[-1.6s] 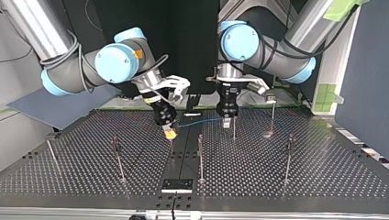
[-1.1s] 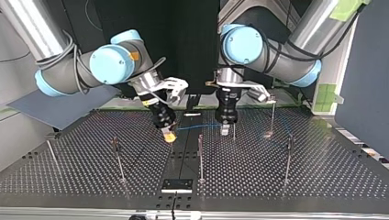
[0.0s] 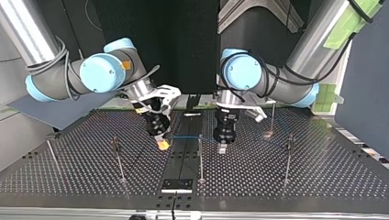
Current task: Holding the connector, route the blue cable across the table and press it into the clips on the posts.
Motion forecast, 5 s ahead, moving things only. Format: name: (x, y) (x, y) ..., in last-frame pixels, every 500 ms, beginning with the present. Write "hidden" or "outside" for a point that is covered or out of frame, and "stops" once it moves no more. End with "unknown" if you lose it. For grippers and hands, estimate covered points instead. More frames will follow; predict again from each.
blue cable with connector: (239, 128) (236, 130) (232, 132) (231, 133) (230, 129) (227, 126) stops
robot's left gripper: (221, 151) (220, 159) (222, 165) (225, 162) (228, 150) (220, 131) (210, 128) (199, 126) (179, 120) (181, 131) (176, 133)
robot's right gripper: (167, 140) (159, 143) (149, 148) (148, 149) (145, 149) (138, 149) (136, 148) stops

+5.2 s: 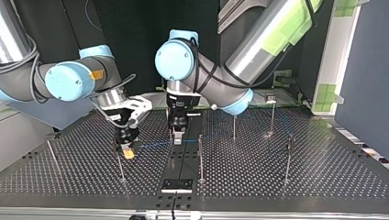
robot's left gripper: (176, 137) (170, 148) (172, 156) (175, 156) (178, 152) (182, 138) (183, 127) (185, 116) (190, 103) (190, 95) (184, 101)
robot's right gripper: (133, 149) (133, 149) (133, 149) (134, 149) (135, 148) (140, 135) (144, 120) (145, 109) (146, 104) (144, 98) (146, 99)

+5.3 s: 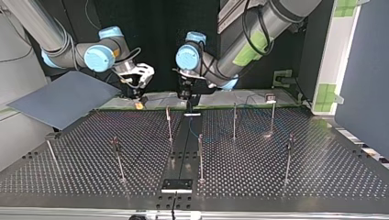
robot's left gripper: (182, 104) (180, 113) (181, 119) (183, 127) (183, 131) (183, 124) (174, 109) (162, 94) (148, 93) (153, 109) (149, 107)
robot's right gripper: (142, 103) (138, 104) (135, 107) (129, 114) (124, 119) (119, 119) stops

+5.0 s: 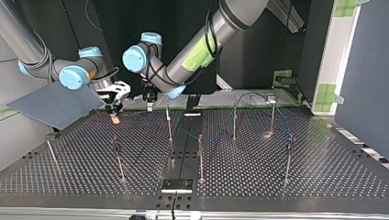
blue cable with connector: (217, 121) (217, 121) (217, 121) (217, 120) (216, 120) (214, 121) (211, 123) (209, 124) (206, 125) (204, 126) (203, 128)
robot's left gripper: (149, 107) (145, 112) (145, 113) (147, 112) (148, 110) (143, 108) (134, 121) (142, 120) (141, 122) (136, 136) (139, 147)
robot's right gripper: (119, 117) (120, 117) (120, 117) (119, 117) (116, 120) (109, 128) (112, 125) (99, 131) (86, 141) stops

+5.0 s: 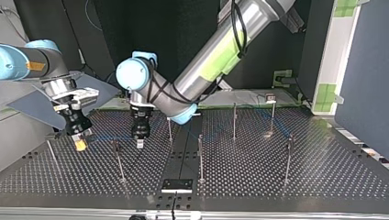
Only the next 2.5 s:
robot's left gripper: (139, 147) (143, 150) (144, 147) (139, 133) (138, 117) (128, 110)

